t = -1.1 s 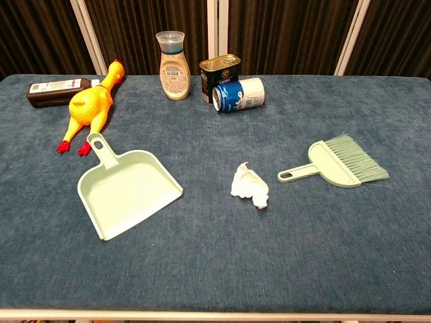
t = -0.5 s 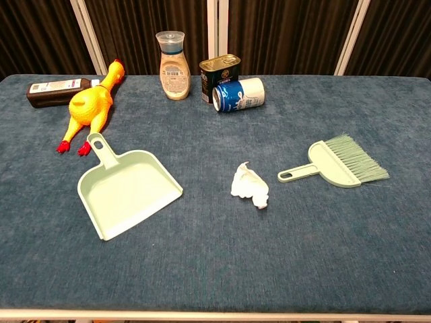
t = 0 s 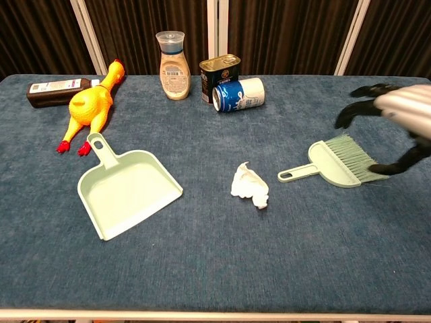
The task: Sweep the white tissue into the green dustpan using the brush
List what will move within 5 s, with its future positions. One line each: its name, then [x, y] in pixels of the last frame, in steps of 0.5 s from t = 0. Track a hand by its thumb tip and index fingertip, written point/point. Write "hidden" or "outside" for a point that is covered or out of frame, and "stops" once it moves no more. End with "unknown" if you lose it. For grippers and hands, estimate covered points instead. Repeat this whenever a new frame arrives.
green hand brush: [338, 164] [338, 164] [338, 163] [345, 153] [372, 111] [392, 83] [397, 90] [399, 94] [399, 98] [384, 116] [339, 149]
green dustpan: [127, 188] [127, 188] [127, 188] [127, 188] [127, 188] [127, 188] [127, 188] [126, 189] [127, 181] [131, 173] [143, 178]
left robot hand: outside outside outside outside outside [57, 149]/[96, 118] [86, 157]/[121, 134] [91, 159]/[111, 141] [88, 159]/[96, 143] [83, 162]/[84, 145] [92, 169]/[92, 153]
right robot hand: [369, 168]/[337, 128] [310, 188]/[290, 162] [300, 179]/[289, 168] [306, 168]/[297, 157] [333, 118]/[323, 104] [351, 85]/[342, 70] [357, 91]/[350, 77] [359, 96]/[351, 82] [360, 99]/[352, 84] [348, 109]/[340, 94] [307, 130]/[299, 115]

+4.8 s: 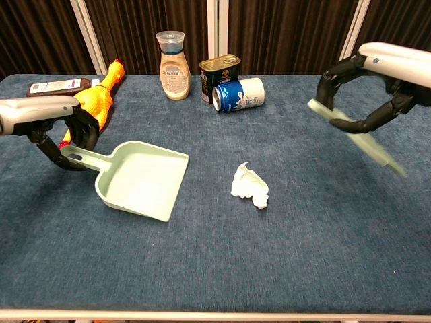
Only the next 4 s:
green hand brush: [362, 140] [303, 162] [265, 175] [219, 167] [185, 161] [183, 144] [251, 120] [327, 153] [323, 161]
green dustpan: [135, 178] [153, 178] [163, 181] [167, 182] [175, 185] [177, 182] [172, 184] [166, 179] [166, 178]
crumpled white tissue: [250, 186] [250, 186] [250, 186] [219, 185] [186, 182] [178, 178] [172, 179] [166, 174] [165, 173]
left robot hand: [85, 168]/[86, 152] [103, 169]/[102, 154] [112, 174]/[111, 159] [117, 177]/[115, 161] [125, 180]/[123, 164] [128, 179]/[126, 162] [123, 181]/[121, 165] [117, 172]/[117, 158] [88, 146]/[98, 127]
right robot hand: [330, 122]/[321, 106] [273, 142]/[266, 127] [234, 156]/[228, 141] [189, 146]/[184, 130] [154, 137]/[150, 120] [152, 122]/[148, 105] [218, 104]/[211, 89] [294, 161]/[281, 150] [316, 135]/[296, 113]

